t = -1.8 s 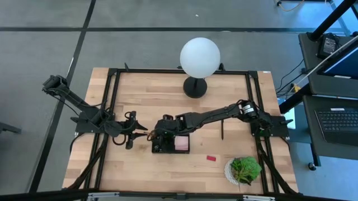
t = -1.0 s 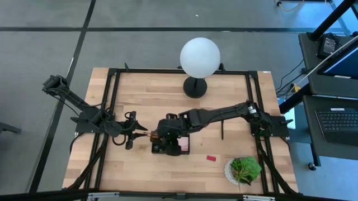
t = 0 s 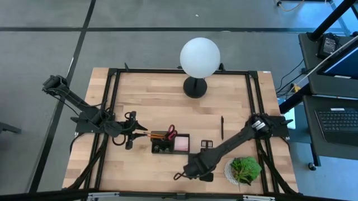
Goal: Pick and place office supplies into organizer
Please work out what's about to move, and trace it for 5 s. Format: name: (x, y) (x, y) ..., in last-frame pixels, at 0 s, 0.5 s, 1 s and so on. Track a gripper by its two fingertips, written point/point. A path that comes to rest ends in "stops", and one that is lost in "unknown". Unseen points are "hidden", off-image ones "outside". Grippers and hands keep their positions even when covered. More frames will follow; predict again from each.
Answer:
red eraser: hidden hidden hidden hidden hidden hidden hidden (171, 159) (167, 155) (165, 151) (164, 149)
robot's right gripper: (207, 164)/(207, 156) (207, 164)/(208, 156) (210, 163)/(211, 156) (210, 163)/(211, 156) (210, 159)/(211, 156) (209, 159)/(210, 157) (198, 165)/(198, 163) (171, 161)/(171, 159) (165, 155)/(165, 153) (164, 155)/(164, 152) (164, 152)/(164, 150)

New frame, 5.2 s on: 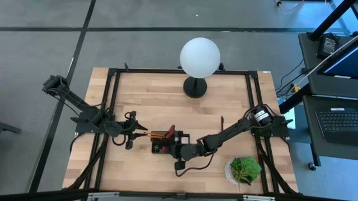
robot's right gripper: (164, 150)/(164, 148) (166, 150)/(166, 147) (166, 150)/(166, 148) (166, 151)/(166, 146) (165, 153)/(166, 146) (177, 162)/(177, 155) (198, 142)/(203, 138) (220, 128)/(227, 126) (220, 125)/(226, 124) (218, 122)/(223, 121) (217, 121)/(222, 120)

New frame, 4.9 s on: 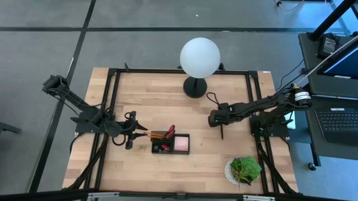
black pen: (222, 128) (220, 128) (219, 128) (219, 128) (219, 129) (217, 129) (208, 128) (193, 120) (176, 116) (157, 127) (156, 134)
robot's right gripper: (218, 121)/(222, 121) (216, 122)/(220, 121) (214, 125)/(218, 124) (214, 126)/(218, 125) (216, 125)/(218, 124) (217, 124)/(218, 123) (206, 124)/(207, 123) (189, 118)/(190, 117) (172, 112)/(172, 111) (152, 125)/(152, 124) (151, 135)/(151, 133)

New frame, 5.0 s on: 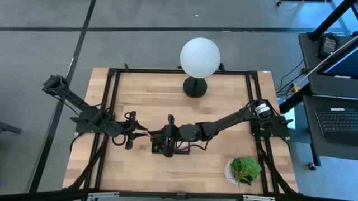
robot's left gripper: (148, 130)/(148, 134) (148, 130)/(148, 134) (148, 130)/(148, 134) (148, 130)/(148, 134) (148, 130)/(148, 134) (148, 130)/(148, 134) (147, 131)/(147, 135) (144, 128)/(143, 132) (134, 107)/(134, 111) (131, 100)/(132, 104) (131, 89)/(133, 92)
robot's right gripper: (151, 135)/(151, 133) (153, 136)/(153, 135) (154, 137)/(154, 135) (156, 136)/(156, 135) (156, 137)/(157, 136) (157, 138)/(157, 135) (156, 137)/(157, 131) (181, 130)/(182, 123) (204, 124)/(206, 118) (220, 113)/(221, 108) (225, 103)/(227, 99)

